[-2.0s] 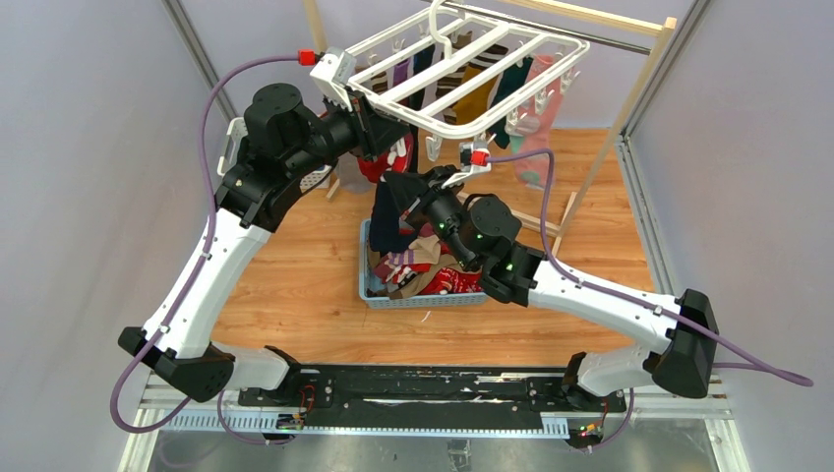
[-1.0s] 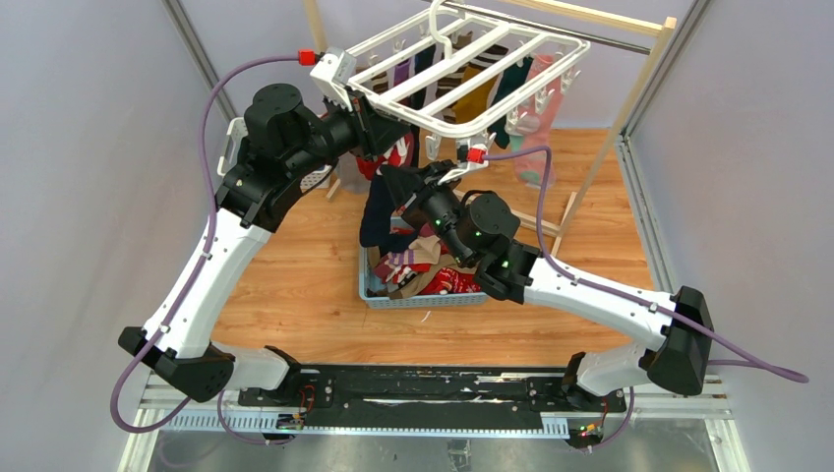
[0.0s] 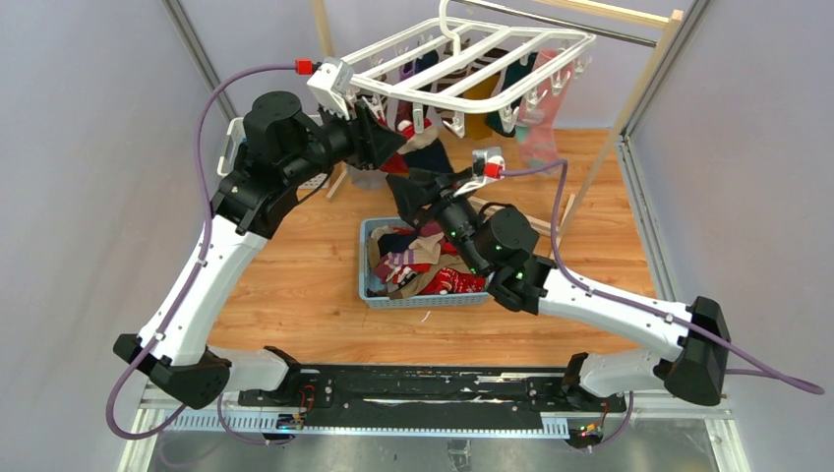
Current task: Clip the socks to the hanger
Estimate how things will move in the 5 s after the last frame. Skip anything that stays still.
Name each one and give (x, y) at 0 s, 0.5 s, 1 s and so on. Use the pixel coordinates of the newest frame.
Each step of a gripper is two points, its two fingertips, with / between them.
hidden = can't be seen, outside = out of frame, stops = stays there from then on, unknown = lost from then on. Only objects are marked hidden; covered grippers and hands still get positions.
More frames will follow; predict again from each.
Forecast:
navy sock with red and cream cuff: (429, 155) (438, 170) (463, 168) (490, 166) (495, 163) (490, 173) (480, 175) (485, 173) (481, 169) (476, 168) (451, 172)
robot's left gripper: (390, 130)/(405, 135) (379, 132)/(401, 141) (387, 149)/(405, 159) (382, 153)/(401, 164) (360, 133)/(381, 142) (357, 131)/(378, 140) (356, 131)/(377, 139) (356, 131)/(377, 139) (354, 130)/(375, 139) (354, 133)/(376, 141) (370, 142)/(394, 159)
robot's right gripper: (389, 174)/(408, 168) (434, 227)/(457, 217) (488, 171)/(514, 161) (532, 122)/(556, 115) (540, 118)/(569, 108) (541, 111)/(566, 102) (531, 107)/(554, 98) (516, 106)/(538, 98) (529, 98)/(537, 95) (530, 102)/(538, 99) (476, 128)/(483, 122)

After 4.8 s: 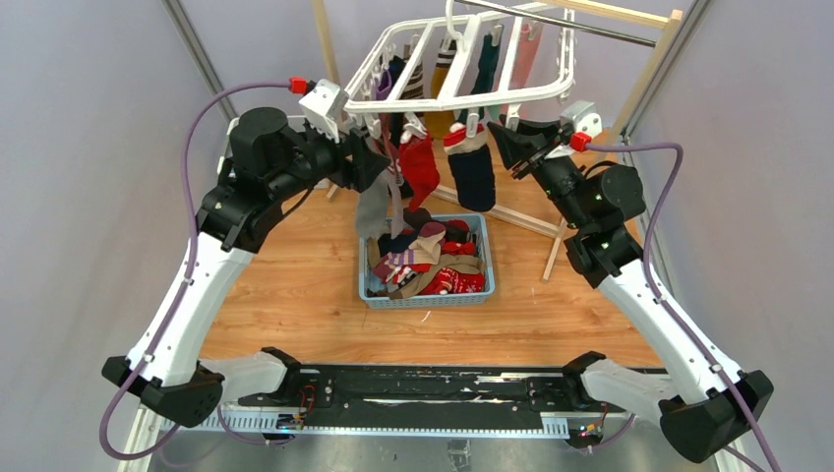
navy sock with red and cream cuff: (472, 168) (429, 171) (419, 171) (414, 173) (414, 171) (415, 173) (412, 168) (405, 163) (401, 163) (391, 158) (389, 159)
robot's left gripper: (365, 143)/(390, 158) (394, 132)/(414, 148) (429, 116)/(444, 135) (439, 119)/(448, 138) (442, 119)/(449, 131) (445, 120)/(450, 126) (436, 114)/(442, 118) (416, 112)/(421, 114) (410, 105)/(415, 107) stops
robot's right gripper: (490, 120)/(497, 115) (443, 134)/(449, 128) (425, 141)/(430, 135) (415, 144)/(420, 138) (413, 143)/(417, 137) (411, 142)/(416, 137) (436, 164)/(458, 143) (442, 205)/(459, 190) (419, 248)/(434, 233) (433, 223)/(454, 222) (430, 230)/(445, 235)

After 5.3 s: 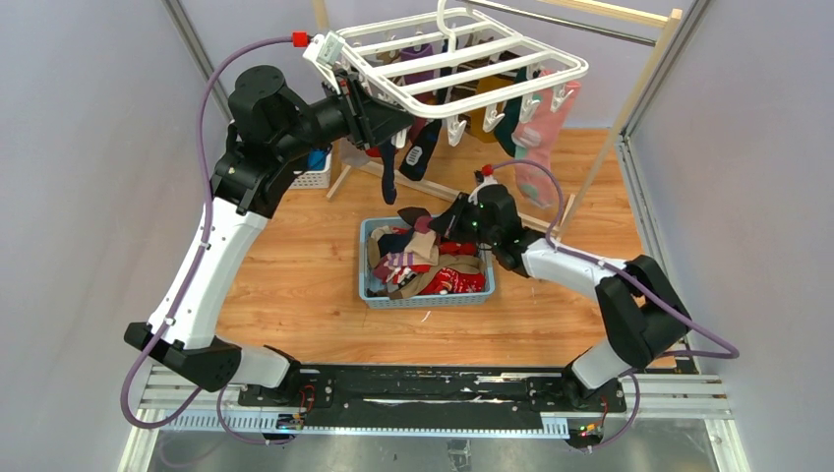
beige sock with purple stripes: (412, 250) (419, 242) (436, 242) (441, 267) (428, 271) (426, 271) (426, 271) (426, 271) (426, 271) (419, 257) (411, 237)
robot's left gripper: (408, 113)/(413, 116) (407, 113)/(412, 116) (406, 115)/(411, 118) (406, 118)/(411, 121) (406, 118)/(411, 121) (406, 118)/(411, 121) (405, 118)/(410, 121) (403, 117)/(408, 120) (401, 117)/(406, 120) (387, 107)/(391, 109) (400, 118)/(403, 120)
robot's right gripper: (429, 223)/(430, 224) (435, 208)/(435, 207) (458, 199)/(459, 199) (455, 226)/(479, 206) (412, 297)/(411, 273) (405, 294)/(403, 274) (405, 290)/(402, 273) (410, 288)/(408, 276) (408, 280)/(407, 279) (411, 213)/(412, 212) (410, 187)/(410, 186)

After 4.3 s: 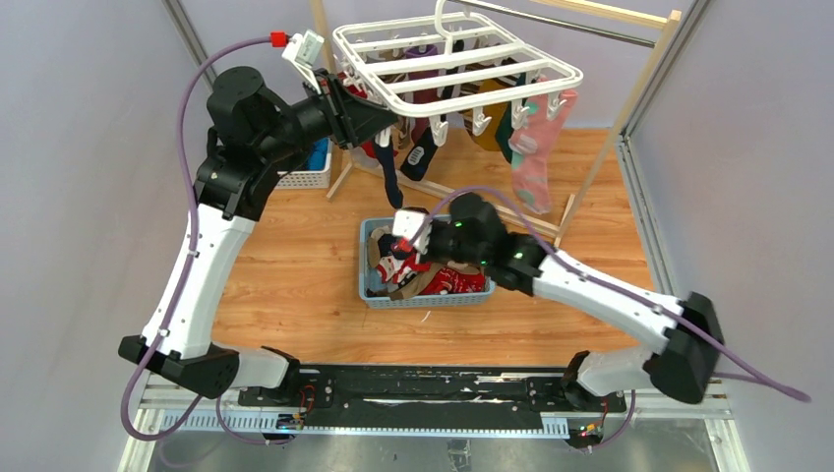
navy sock with red and cream cuff: (387, 164) (391, 161) (386, 160) (389, 162) (394, 164) hidden hidden hidden (397, 161) (412, 162) (431, 165)
beige sock with purple stripes: (421, 263) (414, 243) (404, 209) (399, 201) (397, 193) (402, 191) (405, 187) (411, 182) (425, 178) (445, 174) (472, 170)
robot's left gripper: (391, 112)/(396, 114) (397, 117)/(400, 119) (401, 117)/(404, 119) (402, 118)/(404, 120) (403, 119)/(405, 121) (403, 120)/(405, 122) (404, 121)/(406, 123) (393, 124)/(403, 135) (321, 149)/(350, 159) (290, 229)/(324, 233) (290, 231)/(324, 233)
robot's right gripper: (407, 240)/(407, 239) (414, 200)/(414, 199) (407, 164)/(407, 163) (407, 157)/(407, 156) (404, 153)/(404, 152) (406, 146)/(407, 145) (411, 138)/(411, 137) (409, 140)/(410, 137) (430, 182)/(451, 159) (515, 213)/(551, 215) (589, 229)/(622, 248)

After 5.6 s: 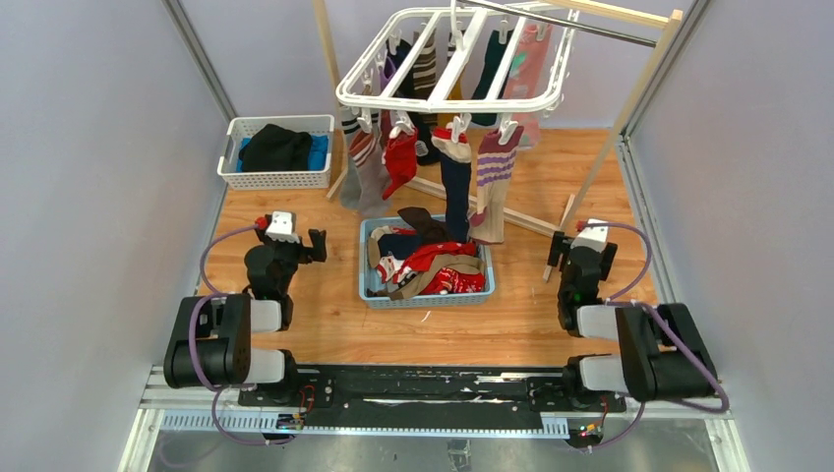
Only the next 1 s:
navy sock with red and cream cuff: (455, 181) (470, 171) (476, 179)
beige sock with purple stripes: (493, 181) (515, 161) (521, 169)

